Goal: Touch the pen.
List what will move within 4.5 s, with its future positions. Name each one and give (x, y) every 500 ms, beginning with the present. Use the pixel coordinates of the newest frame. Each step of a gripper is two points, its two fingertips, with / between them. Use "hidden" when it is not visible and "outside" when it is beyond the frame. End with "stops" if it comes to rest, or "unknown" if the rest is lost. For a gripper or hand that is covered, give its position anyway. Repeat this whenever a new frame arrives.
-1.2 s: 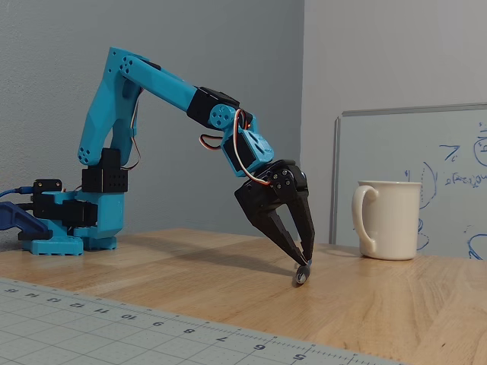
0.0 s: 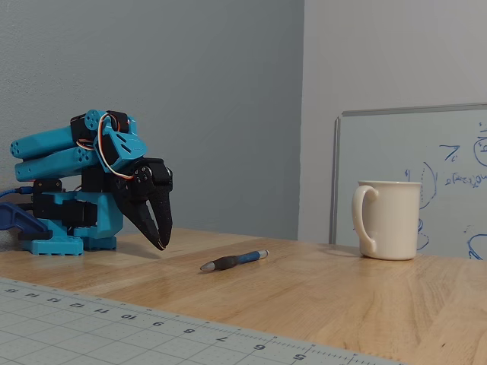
gripper: (166, 248)/(166, 248) (166, 248)/(166, 248) (166, 248)/(166, 248) (180, 232)/(180, 232) (218, 221)/(218, 221) (234, 252)/(234, 252) (245, 255)/(246, 255) (230, 258)/(230, 258) stops

